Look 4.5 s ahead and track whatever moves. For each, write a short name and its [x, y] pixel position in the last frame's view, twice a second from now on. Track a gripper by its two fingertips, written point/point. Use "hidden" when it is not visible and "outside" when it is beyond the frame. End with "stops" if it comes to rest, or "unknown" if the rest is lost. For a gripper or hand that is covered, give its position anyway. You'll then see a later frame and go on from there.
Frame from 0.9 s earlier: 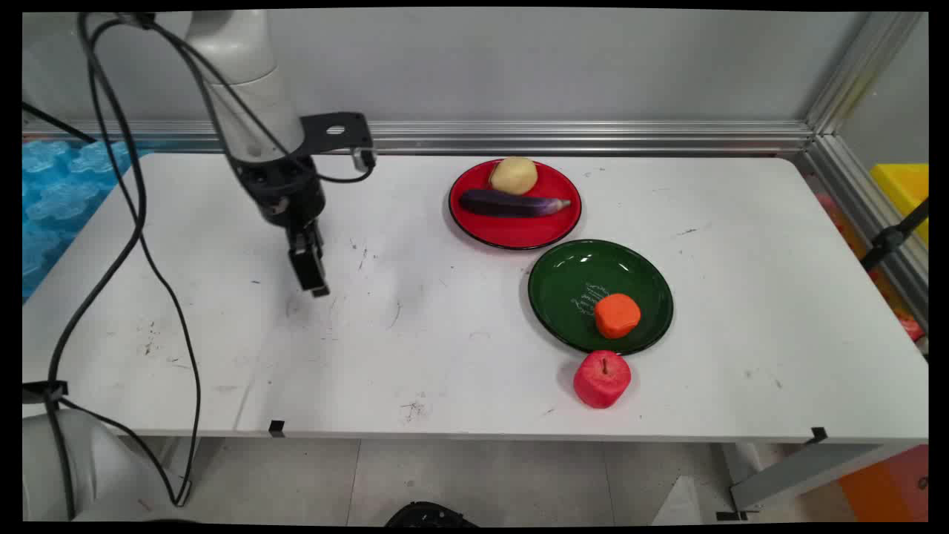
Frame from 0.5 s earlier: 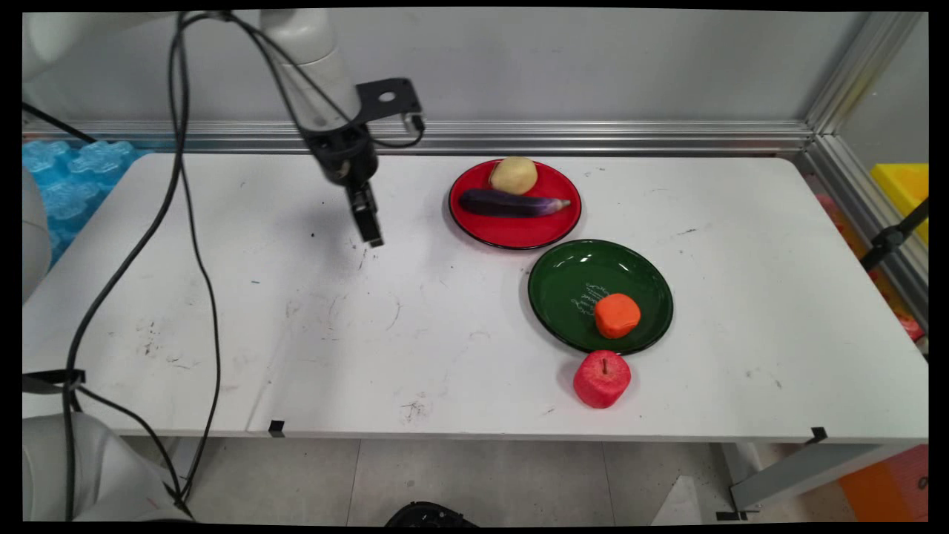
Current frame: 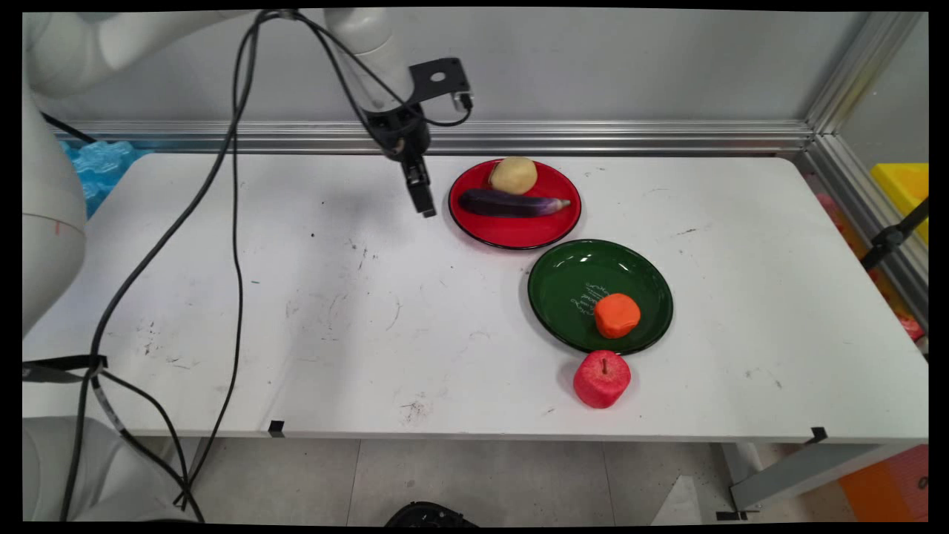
purple eggplant: [513, 203] [513, 203] [513, 203] [513, 203] [517, 202] [522, 200] [548, 200] [581, 209] [604, 232] [611, 246]
robot gripper: [430, 215]/[423, 191] [456, 210]/[449, 187] [467, 214]/[460, 190] [477, 219]/[471, 194] [483, 216]/[477, 193] [488, 211]/[483, 191] [513, 213]/[508, 193] [545, 222]/[539, 203] [570, 246]/[564, 227] [578, 261]/[572, 242]

